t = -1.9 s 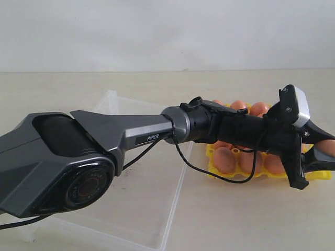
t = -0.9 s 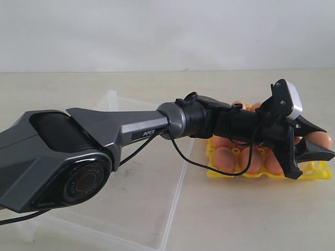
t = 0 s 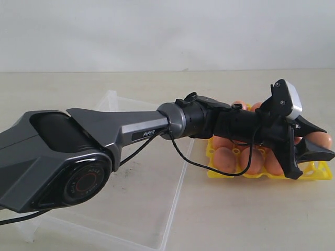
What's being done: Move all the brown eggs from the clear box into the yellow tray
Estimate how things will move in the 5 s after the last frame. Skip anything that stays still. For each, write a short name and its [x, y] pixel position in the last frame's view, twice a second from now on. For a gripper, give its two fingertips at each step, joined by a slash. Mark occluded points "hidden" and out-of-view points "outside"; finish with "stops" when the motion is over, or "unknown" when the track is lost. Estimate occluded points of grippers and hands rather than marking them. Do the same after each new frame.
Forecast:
brown egg: [318, 142] [318, 142] [318, 142] [319, 146] [320, 155] [319, 157] [318, 153] [317, 147] [316, 145] [310, 152] [308, 153]
robot's left gripper: [329, 139]/outside [329, 139]/outside [329, 138]/outside [329, 143]/outside [330, 160]/[334, 182] [327, 158]/[332, 180] [328, 150]/outside [323, 142]/[333, 161] [323, 141]/[334, 160] [321, 138]/[333, 159] outside

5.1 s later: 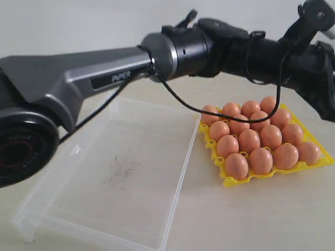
robot's left gripper: outside [293, 62]/[294, 64] [232, 21]/[234, 23] outside outside outside outside outside outside outside outside

